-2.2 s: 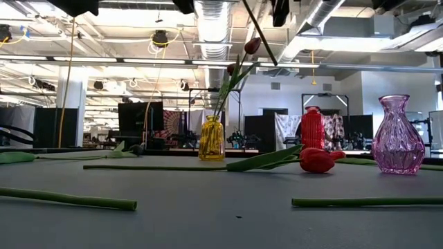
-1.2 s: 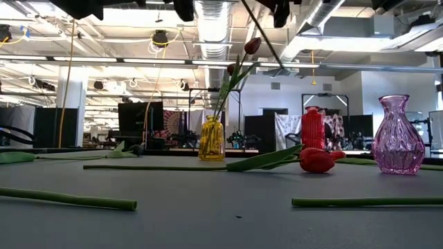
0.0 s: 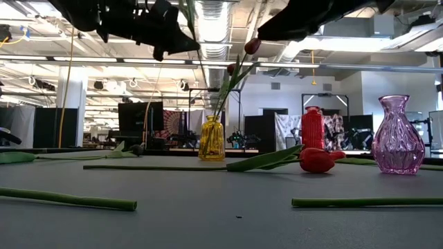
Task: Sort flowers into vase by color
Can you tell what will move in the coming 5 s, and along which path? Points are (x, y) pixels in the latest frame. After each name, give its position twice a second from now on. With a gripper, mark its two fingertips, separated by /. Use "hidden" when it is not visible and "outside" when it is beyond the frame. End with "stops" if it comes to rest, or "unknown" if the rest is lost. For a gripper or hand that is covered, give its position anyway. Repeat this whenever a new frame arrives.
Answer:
dusky pink tulip: (197, 42) (199, 53) (200, 59) (204, 69) (213, 83) (212, 89) (201, 95) stops
robot's left gripper: (200, 48)/(200, 48) (202, 56)/(202, 56) (201, 63)/(201, 63) (206, 72)/(206, 72) (214, 86)/(214, 86) (205, 92)/(209, 88) (182, 79)/(184, 75) (140, 66)/(143, 62) (105, 100)/(110, 96) (98, 136)/(106, 133) (96, 147)/(105, 146)
robot's right gripper: (259, 31)/(259, 37) (273, 39)/(272, 46) (277, 33)/(275, 41) (274, 39)/(274, 46) (291, 46)/(293, 53) (301, 45)/(302, 52) (301, 47)/(302, 54) (307, 34)/(304, 45) stops

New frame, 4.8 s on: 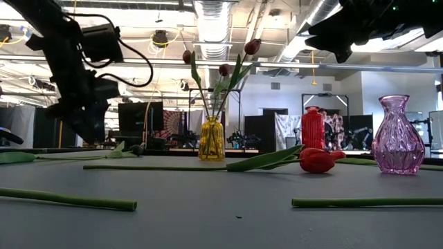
black tulip: (113, 154) (113, 154) (115, 154) (138, 135) (155, 97) (154, 43) hidden hidden hidden (229, 3) (236, 2)
robot's left gripper: (93, 143)/(102, 141) (88, 156)/(98, 155) (88, 162)/(94, 162) (113, 146)/(113, 146) (144, 98)/(144, 98) (151, 46)/(151, 46) outside outside outside outside outside
robot's right gripper: (308, 31)/(305, 43) (309, 34)/(305, 45) (309, 34)/(305, 46) (309, 34)/(305, 46) (309, 34)/(306, 46) (311, 30)/(307, 44) outside/(297, 15) outside outside outside outside

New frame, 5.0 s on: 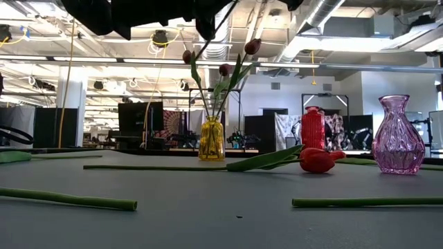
black tulip: (236, 2) (259, 7) (282, 12) (310, 23) (321, 39) (319, 53) (309, 78) (303, 90) stops
robot's left gripper: outside outside (247, 3)/outside (237, 23)/(238, 15) (235, 29)/(237, 23) (234, 37)/(236, 32) (232, 44)/(234, 38) (226, 58)/(227, 53) (171, 89)/(171, 85) (128, 78)/(115, 66) (97, 66)/(77, 51)
robot's right gripper: outside outside outside (310, 23)/(310, 23) (316, 43)/(317, 43) (315, 53)/(315, 54) (308, 76)/(310, 77) (317, 69)/(323, 75) (324, 46)/(324, 59) outside/(308, 13) outside

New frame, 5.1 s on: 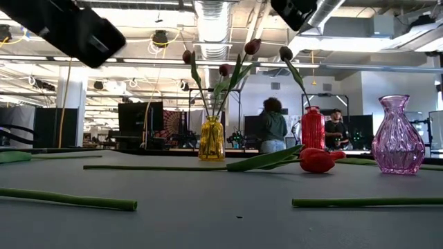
black tulip: (14, 194) (14, 194) (14, 194) (17, 190) (23, 136) (71, 94) (111, 57) (133, 36) (144, 37) (156, 40) (299, 11)
robot's left gripper: (73, 50)/(44, 30) outside outside outside (6, 140)/(5, 140) (119, 104)/(119, 104) (186, 45)/(186, 45) (196, 38)/(196, 38) (198, 40)/(198, 39) (227, 7)/outside outside
robot's right gripper: outside outside outside outside outside (216, 3)/(212, 12) (226, 38)/(223, 33) (230, 48)/(227, 41) (230, 47)/(229, 45) (250, 60)/(250, 60) (284, 6)/(283, 6)

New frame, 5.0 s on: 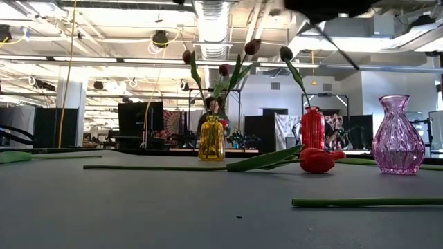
black tulip: (299, 11) (315, 10) (306, 16) (298, 23) (289, 29) (299, 8) (294, 3) (287, 3) (284, 3) (281, 5) (278, 9)
robot's left gripper: outside outside outside (226, 3)/outside outside outside outside outside outside outside outside
robot's right gripper: (284, 6)/(283, 6) (309, 9)/(309, 9) (301, 38)/(301, 39) (293, 57)/(293, 57) (289, 36)/(288, 36) outside outside outside outside outside outside

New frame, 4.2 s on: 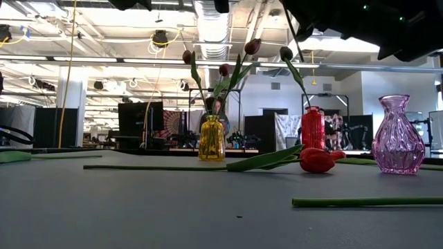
black tulip: (303, 89) (303, 89) (303, 89) (303, 89) (303, 89) (303, 89) (303, 89) (303, 89) (303, 89) (301, 92) (298, 98)
black tulip: (283, 3) (280, 7) (277, 11) (273, 16) (266, 24) (263, 33) (267, 35) (287, 36) (306, 37) (312, 43) (309, 53)
robot's left gripper: outside outside outside outside (270, 8)/(270, 8) (266, 22)/(266, 22) (266, 22)/(266, 22) (264, 26)/(267, 19) (251, 31)/(256, 20) stops
robot's right gripper: outside outside outside (269, 16)/(264, 29) (257, 27)/(254, 40) (253, 40)/(251, 47) (252, 48)/(252, 50) (256, 44)/(256, 45) (297, 38)/(297, 39) (308, 49)/(308, 49) (302, 60)/(302, 60)

